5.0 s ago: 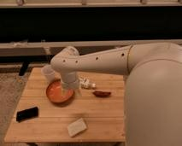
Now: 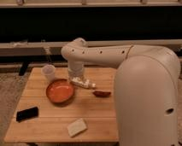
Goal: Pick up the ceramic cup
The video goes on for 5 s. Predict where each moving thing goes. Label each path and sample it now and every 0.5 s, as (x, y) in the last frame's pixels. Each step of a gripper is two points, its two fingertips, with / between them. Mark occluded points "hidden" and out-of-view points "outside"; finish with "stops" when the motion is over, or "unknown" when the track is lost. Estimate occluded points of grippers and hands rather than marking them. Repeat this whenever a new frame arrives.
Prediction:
robot's right gripper: (68, 83)/(84, 82) (68, 83)/(84, 82) (68, 83)/(84, 82) (69, 84)/(84, 82) (69, 84)/(84, 83) (68, 84)/(84, 83) (68, 84)/(84, 83) (68, 81)/(83, 80) (66, 73)/(81, 72) (60, 68)/(75, 65) (57, 64)/(71, 62)

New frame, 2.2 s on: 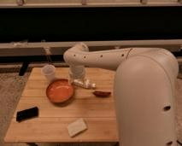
robot's right gripper: (69, 84)/(84, 83) (68, 84)/(84, 83) (68, 84)/(84, 83) (68, 78)/(83, 77) (64, 70)/(79, 69) (59, 66)/(74, 64) (56, 64)/(70, 61) (56, 66)/(70, 63) (54, 66)/(68, 63) (53, 68)/(67, 65) (53, 68)/(66, 65)

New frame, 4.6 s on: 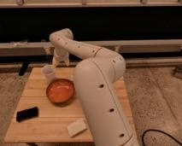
robot's right gripper: (53, 68)/(67, 65) (53, 68)/(66, 65) (52, 69)/(66, 65) (52, 69)/(65, 65) (51, 69)/(65, 66) (51, 70)/(64, 66) (50, 71)/(64, 67) (50, 71)/(64, 67) (50, 72)/(63, 68) stops

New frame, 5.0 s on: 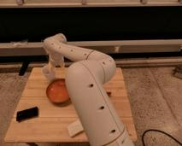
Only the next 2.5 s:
robot's right gripper: (50, 72)/(62, 69) (51, 73)/(61, 69) (52, 72)/(59, 70) (54, 70)/(56, 70) (53, 69)/(55, 69) (52, 68)/(54, 67)

